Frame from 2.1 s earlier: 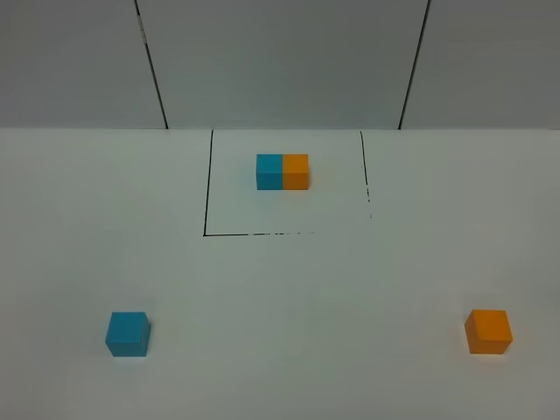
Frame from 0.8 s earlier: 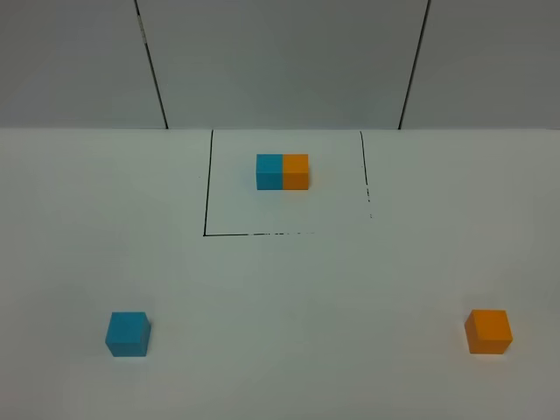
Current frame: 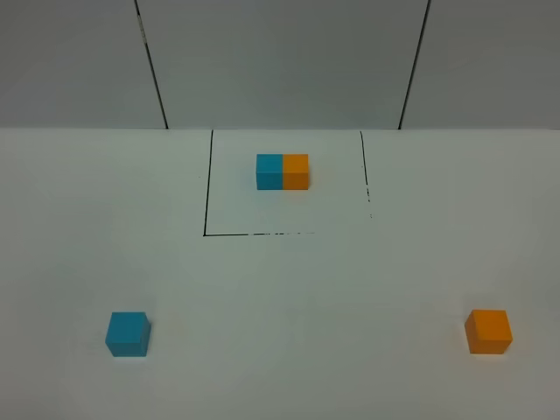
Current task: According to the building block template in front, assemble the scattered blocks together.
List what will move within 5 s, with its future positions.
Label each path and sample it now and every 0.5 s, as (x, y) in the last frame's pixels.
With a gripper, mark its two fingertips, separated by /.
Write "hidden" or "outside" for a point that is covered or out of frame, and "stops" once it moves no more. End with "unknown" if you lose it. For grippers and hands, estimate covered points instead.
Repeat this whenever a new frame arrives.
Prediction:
left gripper: outside (18, 337)/(0, 385) (40, 315)/(0, 346) (62, 328)/(0, 343) (94, 333)/(21, 337) (134, 331)/(58, 330) (149, 337)/(73, 335) (159, 344)/(87, 343) (167, 344)/(99, 345) (171, 348)/(104, 351) (164, 351)/(105, 352)

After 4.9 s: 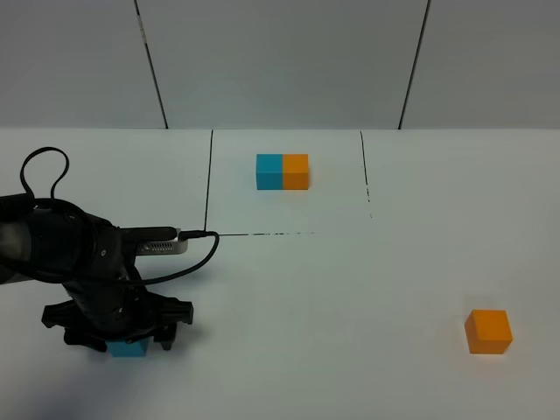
blue cube: (129, 334) (129, 334) (127, 333) (125, 332) hidden (265, 254) (306, 282) (321, 275) (320, 294) (322, 298) (325, 297)
left gripper: (167, 349)/(104, 351) (151, 358)/(108, 360) (146, 359)/(109, 358) (148, 321)/(118, 308) (196, 278)/(183, 246) (261, 292)/(258, 250) (295, 318)/(299, 273) (308, 317)/(312, 268) (309, 334)/(312, 286) (313, 339)/(315, 290) (315, 338)/(317, 289)

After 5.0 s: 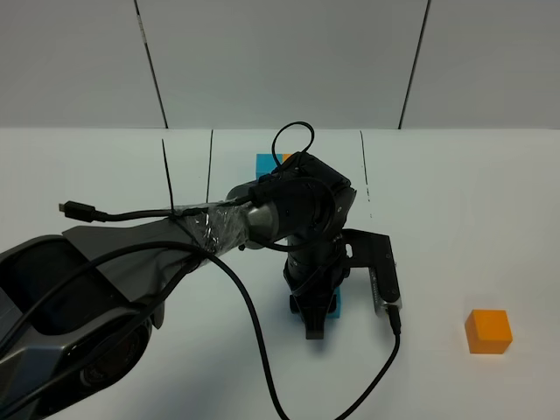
left gripper: (315, 338)/(317, 290) (313, 335)/(317, 281) (312, 332)/(317, 273) (300, 325)/(307, 258) (233, 231)/(200, 182) (90, 208)/(22, 184) outside outside outside outside outside

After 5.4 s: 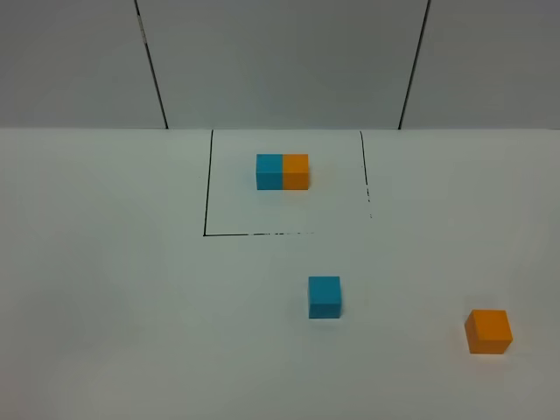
orange cube: (488, 332) (488, 332) (488, 332) (488, 332) (488, 332) (488, 332) (490, 333) (476, 306) (436, 267) (404, 286) (376, 302)
right gripper: outside outside outside (457, 339)/(544, 333) (450, 352)/(531, 346) (454, 351)/(529, 347) (463, 351)/(522, 348) (461, 333)/(490, 314) (433, 308)/(440, 262) (410, 326)/(409, 279) (390, 341)/(383, 293)

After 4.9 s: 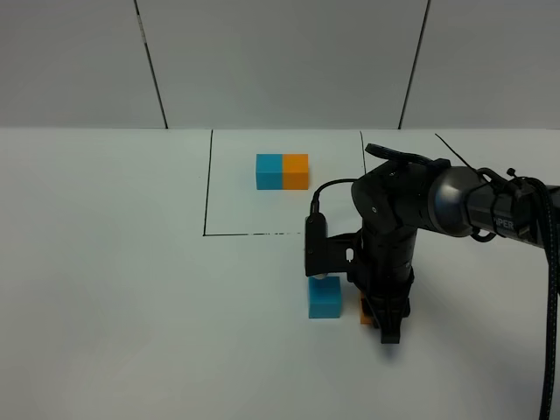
orange cube: (376, 303) (372, 298) (370, 296) (367, 296) (363, 296) (360, 297) (358, 297) (357, 297) (354, 296) (349, 294) (347, 292)
right gripper: (390, 342)/(383, 294) (387, 338)/(380, 290) (384, 335)/(378, 287) (379, 334)/(373, 287) (375, 334)/(370, 287) (373, 336)/(367, 288) (370, 336)/(366, 289) (369, 337)/(365, 289) (366, 335)/(361, 287) (356, 329)/(353, 274) (345, 287)/(359, 231)

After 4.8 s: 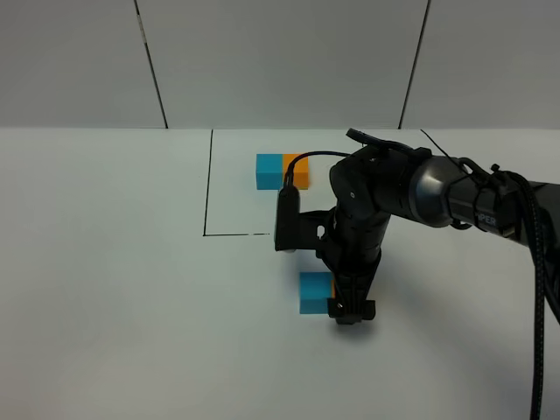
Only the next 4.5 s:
right gripper: (347, 323)/(348, 262) (349, 251)/(377, 199) (487, 245)/(546, 209) (558, 306)/(558, 293) outside outside outside outside outside outside

